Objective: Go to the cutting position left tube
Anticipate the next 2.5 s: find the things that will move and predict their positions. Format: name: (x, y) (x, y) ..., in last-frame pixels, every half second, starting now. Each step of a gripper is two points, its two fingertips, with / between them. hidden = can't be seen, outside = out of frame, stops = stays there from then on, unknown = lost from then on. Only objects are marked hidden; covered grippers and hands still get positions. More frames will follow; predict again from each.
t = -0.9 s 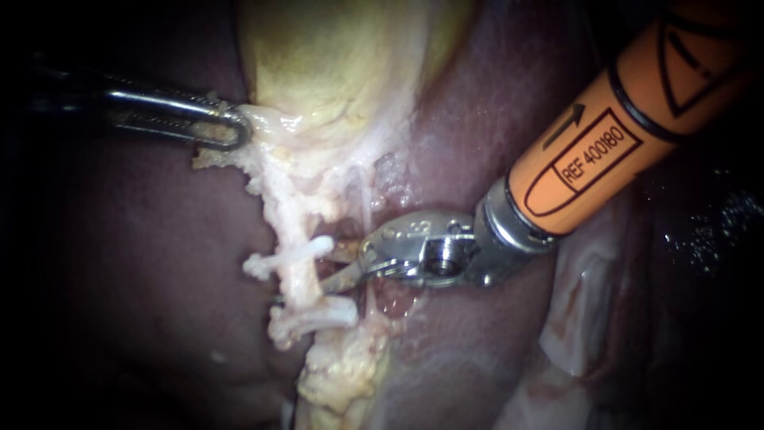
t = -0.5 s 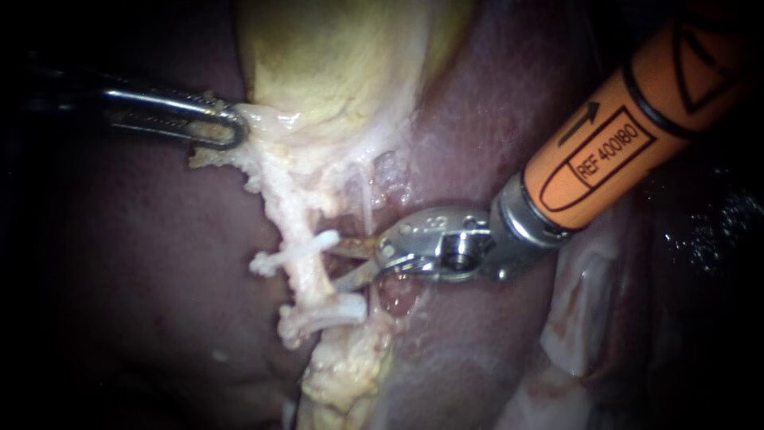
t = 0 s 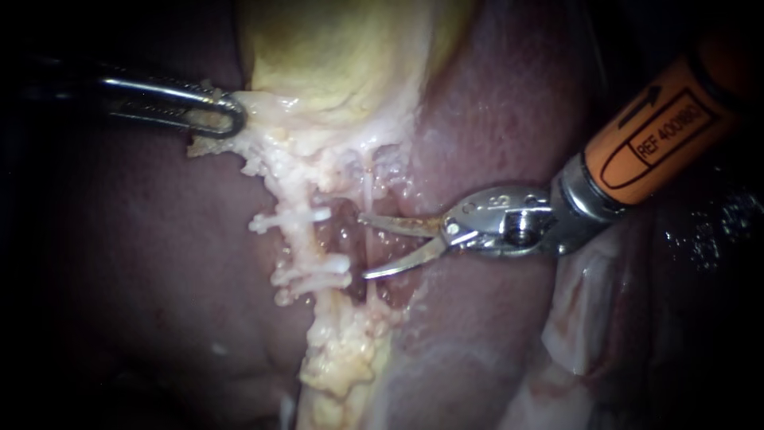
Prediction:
pale tube with white clips: (301, 235) (301, 235) (301, 235) (301, 235) (296, 236) (286, 245)
right gripper: (358, 219)/(363, 277) (343, 222)/(347, 281) (301, 235)/(301, 293) (276, 234)/(279, 293) (234, 234)/(246, 293) (218, 246)/(226, 307)

